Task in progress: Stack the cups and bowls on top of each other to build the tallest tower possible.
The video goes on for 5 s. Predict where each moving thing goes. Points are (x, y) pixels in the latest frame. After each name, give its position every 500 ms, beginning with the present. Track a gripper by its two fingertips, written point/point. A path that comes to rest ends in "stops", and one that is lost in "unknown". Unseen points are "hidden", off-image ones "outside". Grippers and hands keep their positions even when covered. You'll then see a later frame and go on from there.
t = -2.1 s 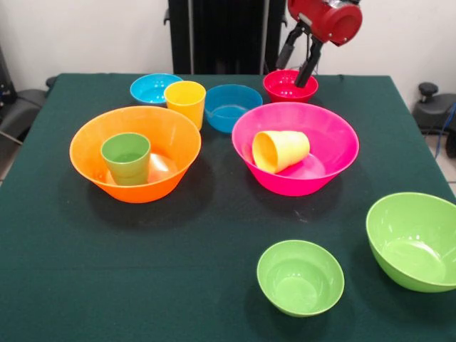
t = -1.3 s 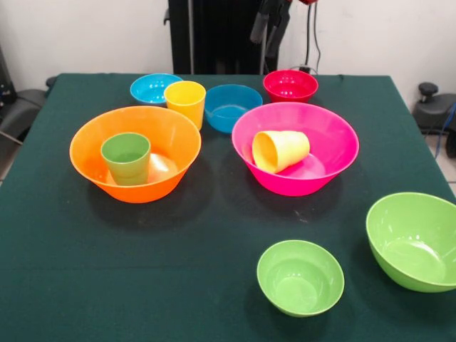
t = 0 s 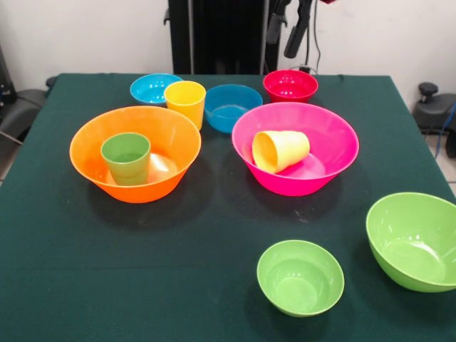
gripper: (285, 57)/(271, 45) (289, 73)/(274, 61) (306, 93)/(289, 80) (337, 106)/(318, 91) (355, 115)/(335, 99) (346, 128)/(327, 110) (338, 145)/(320, 125) (339, 155)/(321, 136) (339, 158)/(321, 138) (338, 160)/(321, 141) (327, 171)/(310, 150)

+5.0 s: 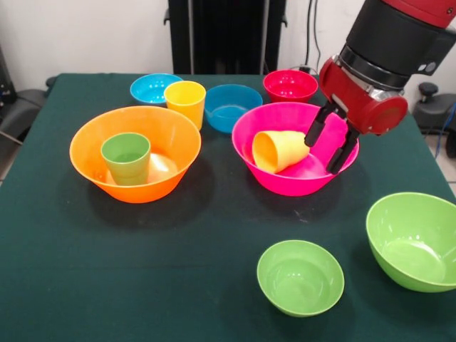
gripper: (328, 170)/(311, 150) (318, 175)/(303, 154) (320, 176)/(305, 156) (318, 181)/(303, 160) (316, 183)/(301, 162) (317, 173)/(301, 151) (296, 198)/(281, 174) (284, 250)/(267, 221) (335, 236)/(316, 209) (378, 180)/(356, 156) (354, 135)/(336, 113)

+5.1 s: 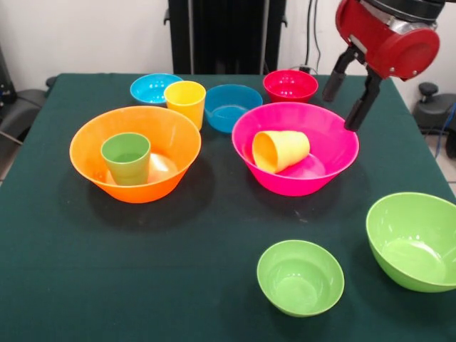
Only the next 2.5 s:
gripper: (343, 127)/(327, 105) (335, 123)/(320, 101) (335, 123)/(320, 101) (331, 125)/(316, 104) (316, 136)/(301, 115) (307, 140)/(292, 120)

